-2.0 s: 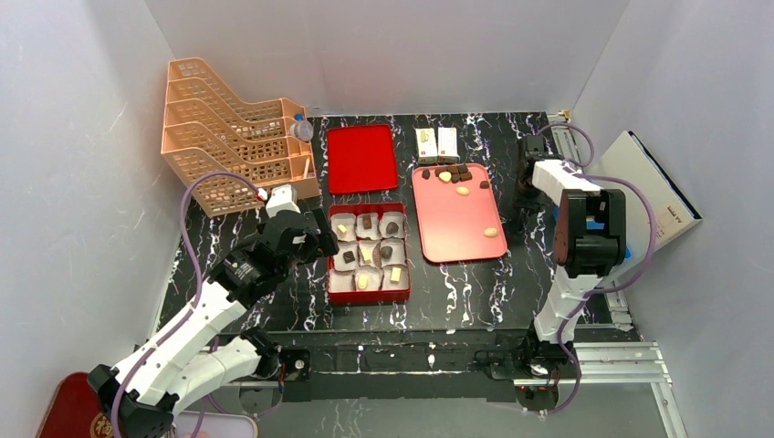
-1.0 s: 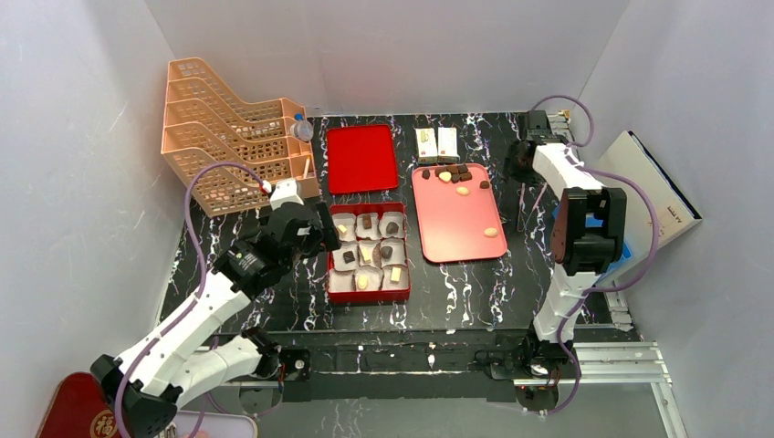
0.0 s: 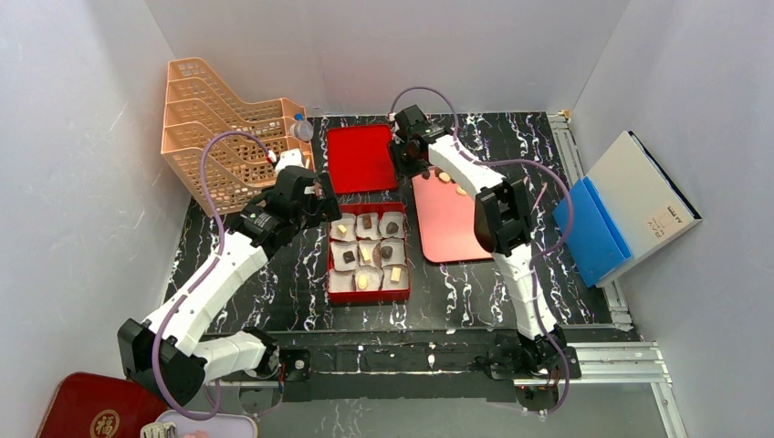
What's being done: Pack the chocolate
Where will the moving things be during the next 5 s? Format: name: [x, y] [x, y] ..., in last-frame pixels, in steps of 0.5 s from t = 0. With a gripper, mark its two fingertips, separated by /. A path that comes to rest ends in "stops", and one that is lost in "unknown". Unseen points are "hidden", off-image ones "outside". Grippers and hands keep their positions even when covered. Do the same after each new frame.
robot's left gripper: [300, 216]/[335, 205] [299, 218]/[333, 207] [299, 224]/[333, 214] [298, 228]/[332, 217] [298, 228]/[332, 217] [296, 227]/[330, 216] [296, 227]/[330, 216] [297, 229]/[331, 217] [291, 226]/[324, 213] [286, 219]/[318, 204] [289, 221]/[321, 207]
robot's right gripper: [396, 179]/[409, 176] [392, 183]/[404, 179] [390, 183]/[402, 180] [389, 184]/[402, 181] [391, 186]/[403, 183] [400, 180]/[412, 178] [401, 177]/[413, 175] [398, 186]/[410, 182] [399, 175]/[412, 172] [423, 151]/[438, 147] [423, 143]/[438, 139]

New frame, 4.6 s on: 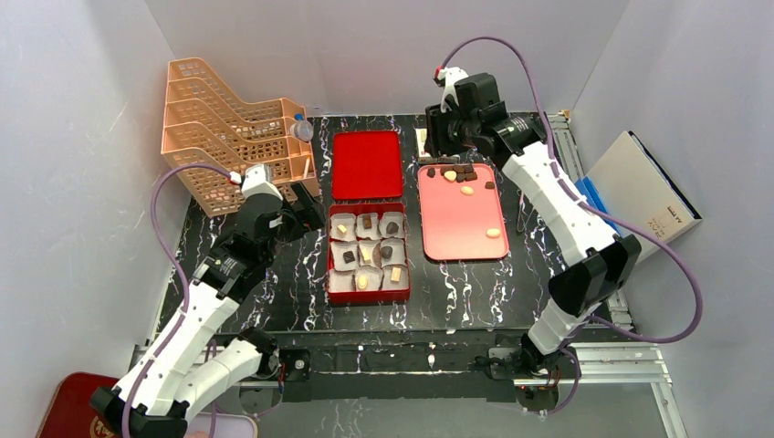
robot's left gripper: [290, 218]/[321, 203] [290, 222]/[319, 209] [289, 222]/[311, 212] [287, 224]/[313, 210] [286, 225]/[316, 209] [294, 225]/[322, 204] [277, 232]/[306, 211] [262, 234]/[295, 217] [259, 230]/[271, 224] [244, 233]/[263, 223] [227, 243]/[260, 225]
robot's right gripper: [424, 147]/[440, 143] [424, 143]/[439, 139] [427, 149]/[442, 145] [429, 154]/[444, 150] [430, 161]/[445, 157] [462, 193]/[478, 188] [467, 194]/[483, 188] [451, 182]/[467, 177] [436, 168]/[451, 164] [426, 182]/[441, 178] [427, 194]/[441, 191]

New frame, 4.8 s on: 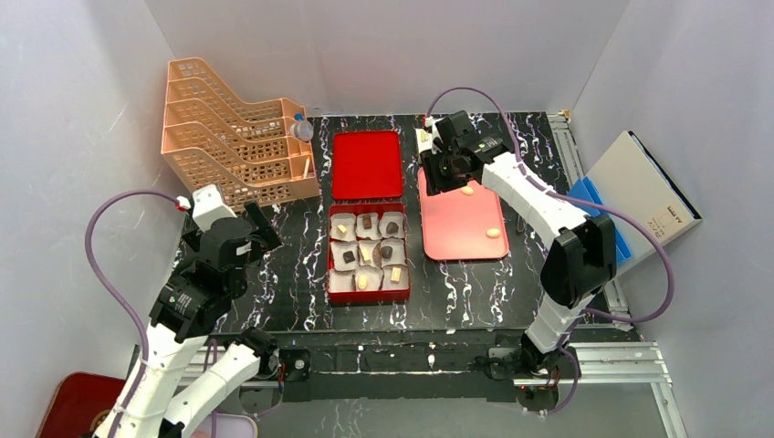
robot's right gripper: [428, 192]/[442, 188] [423, 186]/[437, 183] [423, 187]/[438, 183] [425, 190]/[439, 187] [429, 194]/[443, 191] [432, 198]/[446, 195] [432, 198]/[446, 195] [431, 196]/[446, 193] [431, 196]/[445, 192] [426, 164]/[440, 160] [431, 152]/[446, 149]

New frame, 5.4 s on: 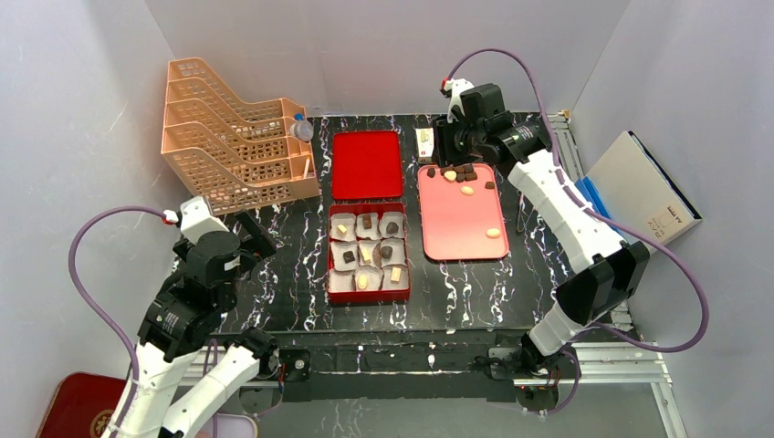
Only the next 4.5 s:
robot's left gripper: [228, 247]/[264, 227] [229, 248]/[265, 228] [227, 251]/[262, 231] [242, 242]/[249, 238] [227, 252]/[262, 232] [226, 251]/[262, 231] [232, 223]/[269, 204] [248, 224]/[285, 212] [265, 212]/[301, 206] [267, 228]/[301, 223]
robot's right gripper: [432, 157]/[448, 154] [433, 158]/[448, 155] [432, 160]/[447, 156] [432, 160]/[447, 156] [429, 162]/[444, 158] [428, 159]/[443, 156] [438, 176]/[453, 172] [462, 238]/[477, 235] [496, 273]/[511, 273] [498, 292]/[513, 293]

